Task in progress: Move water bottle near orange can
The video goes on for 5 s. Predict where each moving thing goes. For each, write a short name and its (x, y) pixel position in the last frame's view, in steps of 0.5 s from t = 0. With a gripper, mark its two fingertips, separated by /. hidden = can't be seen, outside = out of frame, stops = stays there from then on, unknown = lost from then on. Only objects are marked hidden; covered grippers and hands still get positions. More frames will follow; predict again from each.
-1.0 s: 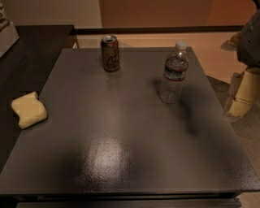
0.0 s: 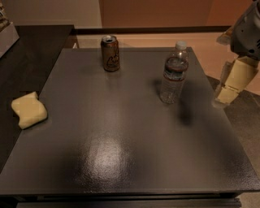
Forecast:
clear plastic water bottle: (174, 75) (174, 75) (174, 75) (174, 74) (174, 74) (165, 67) (156, 60) (145, 54) (132, 49) (127, 47) (125, 48)
robot gripper with beige fingers: (217, 104)/(219, 40) (199, 97)/(210, 42) (184, 94)/(200, 47) (176, 91)/(190, 54) (171, 86)/(177, 68) (162, 78)/(168, 62) (153, 70)/(159, 55) (143, 64)/(149, 50) (129, 59)/(135, 45) (124, 55)/(129, 42) (121, 55)/(127, 42)

